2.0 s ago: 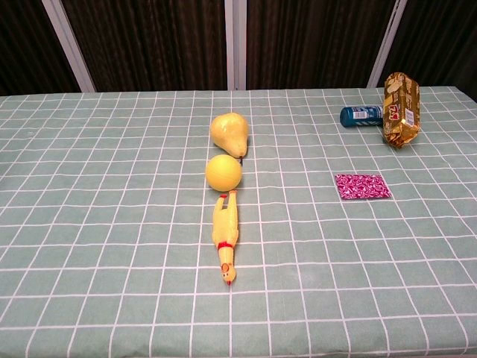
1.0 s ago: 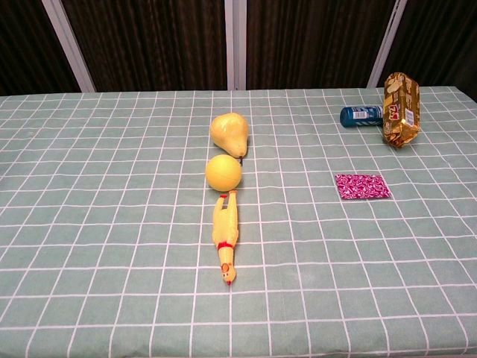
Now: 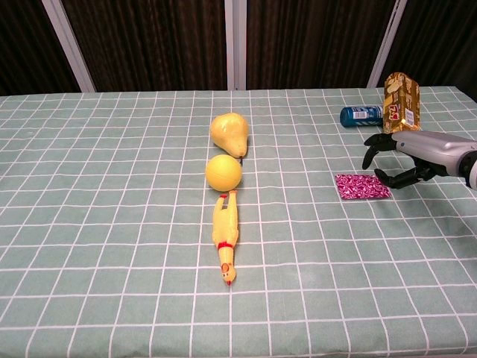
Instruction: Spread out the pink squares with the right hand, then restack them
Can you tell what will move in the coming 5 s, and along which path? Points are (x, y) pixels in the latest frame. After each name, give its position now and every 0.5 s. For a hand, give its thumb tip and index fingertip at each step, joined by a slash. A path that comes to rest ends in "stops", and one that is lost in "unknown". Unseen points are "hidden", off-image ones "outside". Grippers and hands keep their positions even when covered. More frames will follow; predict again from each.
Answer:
pink patterned card: (362, 186) (365, 194) (376, 222) (382, 225) stops
pink patterned card: (362, 186) (363, 189) (367, 197) (367, 195) (367, 195) (394, 201) (394, 201) (400, 199) (417, 198) stops
right robot hand: (376, 171)/(364, 168) (374, 190)/(362, 186) (390, 219)/(373, 213) (385, 195)/(369, 191) (356, 202)/(343, 198) (389, 204)/(376, 199) (395, 205)/(380, 200) (382, 208)/(369, 202) (407, 210)/(394, 204) (397, 196)/(386, 179) (377, 197)/(364, 172)

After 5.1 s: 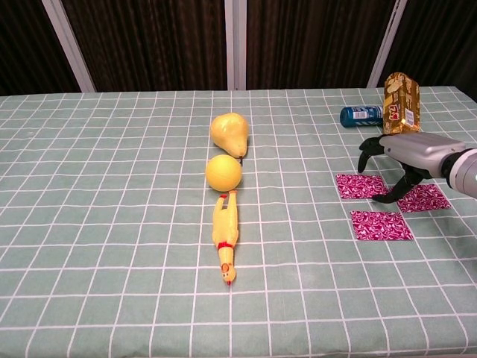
pink patterned card: (362, 186) (362, 186) (361, 185) (363, 182) (371, 195) (379, 222) stops
right robot hand: (373, 198)/(360, 172) (370, 197)/(358, 172) (368, 197)/(357, 173) (373, 192)/(359, 167) (381, 208)/(368, 180) (388, 237)/(375, 207) (393, 234)/(378, 203) (399, 216)/(385, 184) (423, 208)/(411, 178) (421, 213)/(411, 183) (422, 212)/(411, 185)

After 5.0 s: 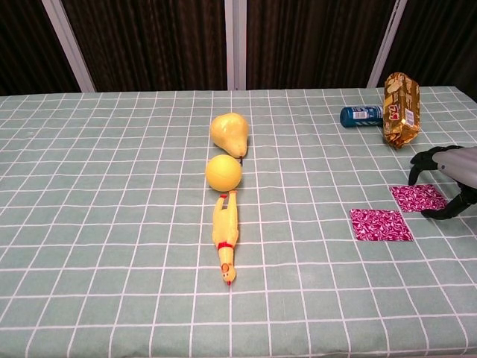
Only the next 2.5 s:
pink patterned card: (419, 198) (421, 188) (399, 206) (381, 216) (381, 224) (382, 226)
right robot hand: (422, 212)/(411, 185) (429, 201)/(414, 174) (408, 221)/(397, 192) (387, 231)/(379, 203) (387, 235)/(376, 205) (404, 206)/(392, 169)

